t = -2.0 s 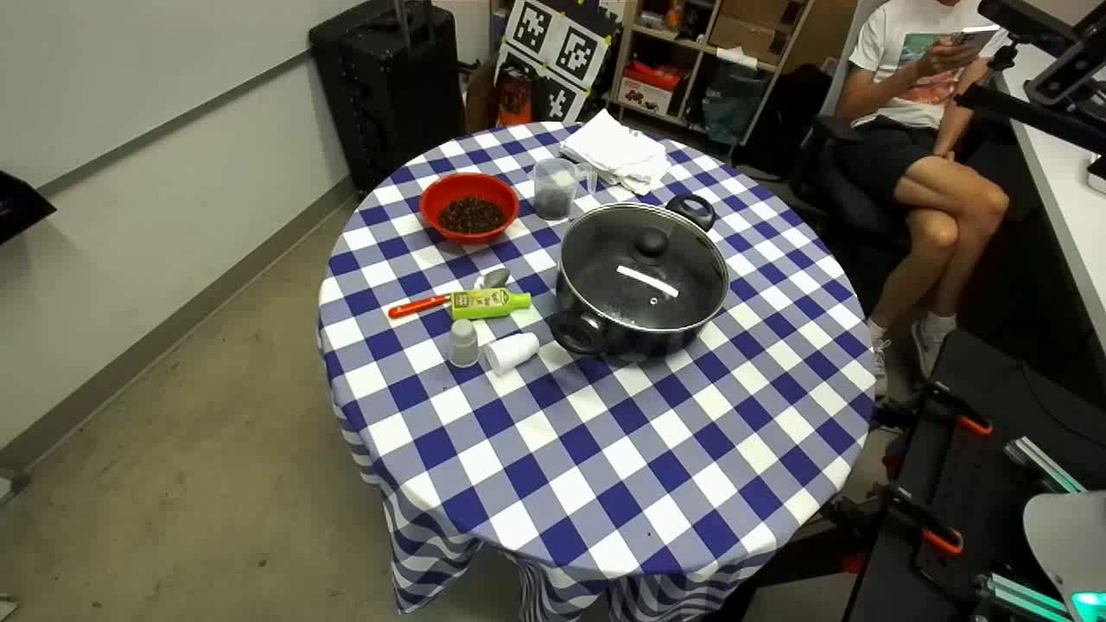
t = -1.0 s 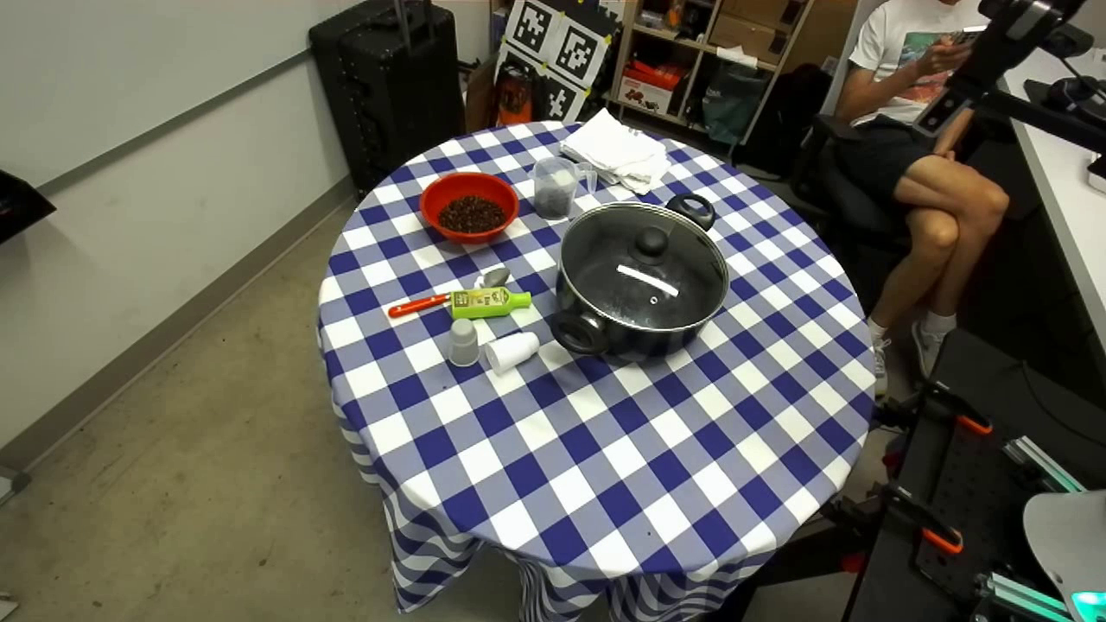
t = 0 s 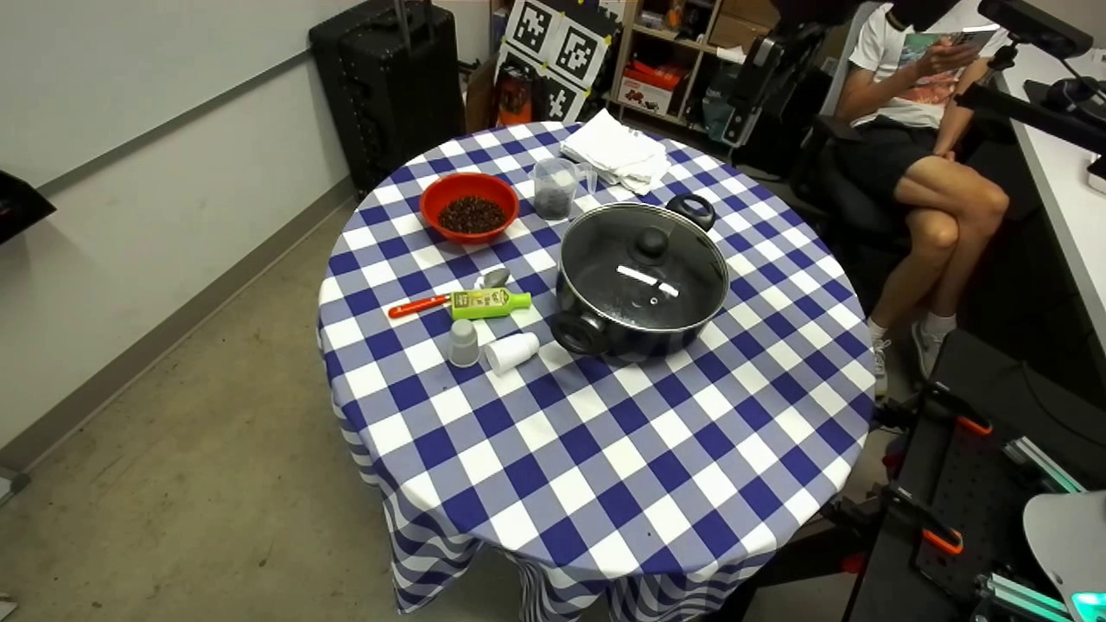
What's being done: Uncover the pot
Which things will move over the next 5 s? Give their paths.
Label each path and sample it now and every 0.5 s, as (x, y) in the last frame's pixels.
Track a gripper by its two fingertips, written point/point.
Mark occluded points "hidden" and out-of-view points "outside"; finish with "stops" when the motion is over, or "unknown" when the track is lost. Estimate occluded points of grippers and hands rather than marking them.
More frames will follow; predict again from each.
gripper: (769, 111)/(732, 140) (722, 143)/(687, 176) (701, 181)/(665, 212) (687, 202)/(650, 231) (684, 206)/(643, 231) (686, 206)/(643, 231) (681, 211)/(634, 234) (679, 219)/(630, 239) (677, 228)/(628, 247) (676, 235)/(628, 254) (665, 243)/(639, 253)

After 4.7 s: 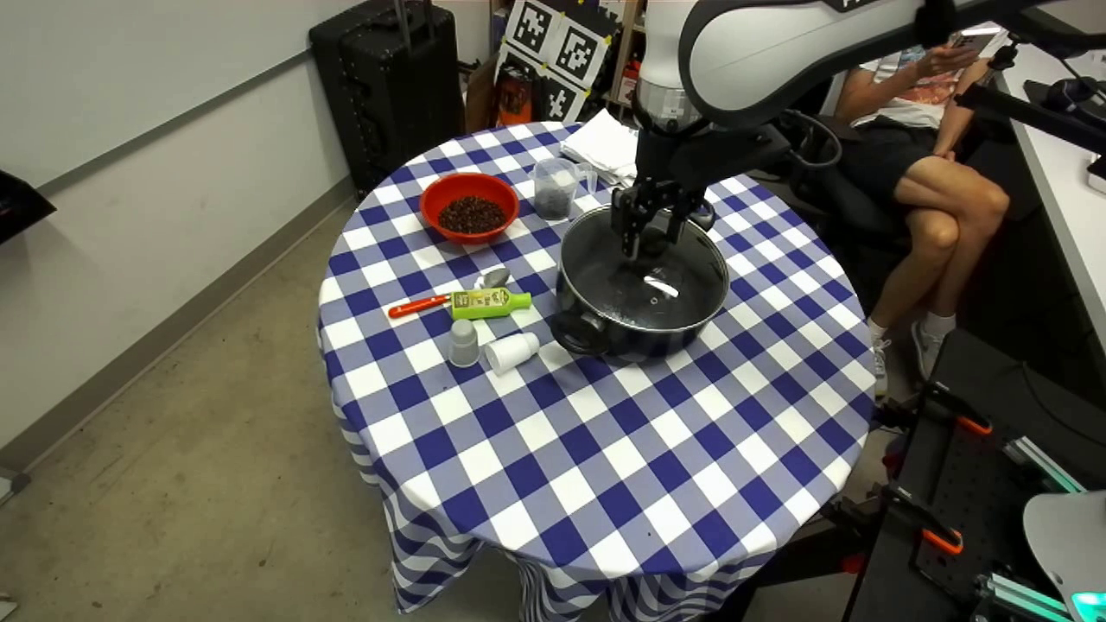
glass pot lid with black knob: (645, 264) (645, 262) (655, 229) (737, 171) (800, 185) (812, 251) (809, 295) (799, 309) stops
gripper: (672, 239)/(631, 255) (666, 243)/(640, 253) (671, 213)/(646, 223) (762, 120)/(739, 131) (861, 171)/(840, 178) (849, 236)/(828, 241) (831, 287)/(807, 291) (814, 292)/(790, 293) (818, 296)/(792, 295) (819, 294)/(786, 293) (825, 286)/(777, 285)

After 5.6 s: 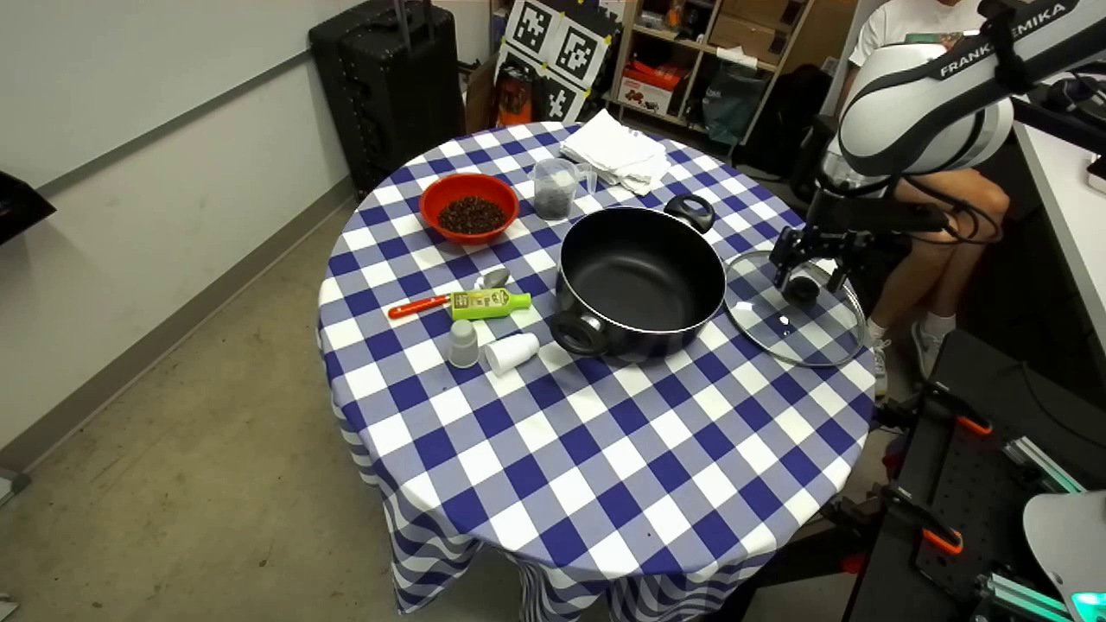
glass pot lid with black knob: (795, 308) (795, 308) (795, 308) (795, 308) (795, 308) (799, 294) (820, 247) (800, 205) (748, 175) (709, 189) (684, 200)
gripper: (829, 291)/(780, 290) (832, 294)/(783, 294) (832, 291)/(783, 290) (827, 293)/(786, 293) (817, 295)/(791, 295) (820, 288)/(794, 288) (848, 239)/(820, 239) (849, 165)/(818, 171) (784, 149)/(754, 162) (741, 161)/(715, 174) (713, 180)/(688, 194)

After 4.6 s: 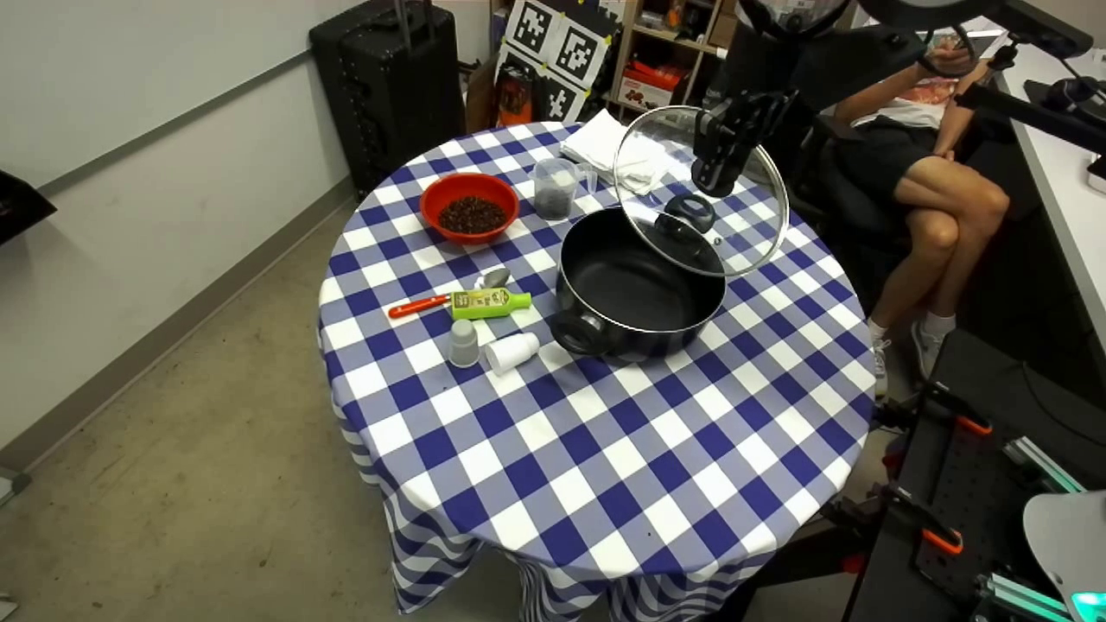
glass pot lid with black knob: (702, 192) (679, 202) (659, 219) (646, 236) (646, 232) (646, 234) (650, 245) stops
gripper: (734, 167)/(708, 180) (709, 181)/(684, 194) (690, 195)/(666, 210) (678, 213)/(654, 225) (677, 212)/(655, 221) (675, 211)/(653, 220) (679, 224)/(657, 233) stops

